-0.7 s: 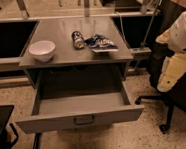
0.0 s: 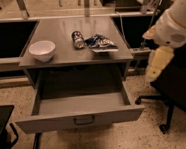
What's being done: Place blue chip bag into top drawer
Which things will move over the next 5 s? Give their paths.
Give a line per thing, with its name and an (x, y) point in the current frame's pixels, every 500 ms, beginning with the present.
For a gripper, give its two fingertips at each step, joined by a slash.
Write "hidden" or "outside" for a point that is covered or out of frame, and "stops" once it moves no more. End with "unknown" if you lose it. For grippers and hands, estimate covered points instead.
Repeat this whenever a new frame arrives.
blue chip bag: (101, 44) (101, 44) (101, 44) (101, 44) (101, 44) (101, 44) (100, 44) (100, 44) (100, 43) (100, 43) (104, 46)
robot gripper with yellow fingers: (149, 79)/(143, 36) (134, 72)/(131, 34) (120, 64)/(118, 31) (109, 59)/(109, 30) (106, 58)/(108, 30) (103, 58)/(107, 31) (101, 56)/(106, 30) (98, 54)/(105, 30) (98, 51)/(102, 35) (99, 48)/(101, 40) (104, 51)/(105, 42)

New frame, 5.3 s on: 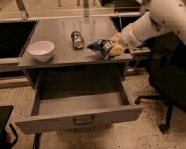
blue chip bag: (107, 49) (110, 62) (111, 74) (107, 74) (104, 74) (102, 78) (101, 81) (102, 88) (102, 88) (100, 89) (99, 89)
robot gripper with yellow fingers: (109, 54)/(109, 43) (116, 67)/(114, 55) (117, 80)/(115, 68) (112, 79)/(110, 68) (107, 77)/(106, 69) (104, 82)/(104, 73) (102, 87)/(102, 77) (103, 94)/(103, 83) (103, 92)/(103, 83) (101, 92)/(101, 84) (100, 93)/(100, 85)

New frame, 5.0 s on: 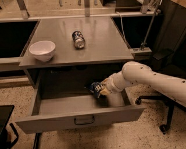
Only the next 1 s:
blue chip bag: (99, 89) (99, 92) (99, 96)
robot gripper with yellow fingers: (100, 93)/(100, 85) (99, 96)/(101, 83) (98, 103)/(103, 79)

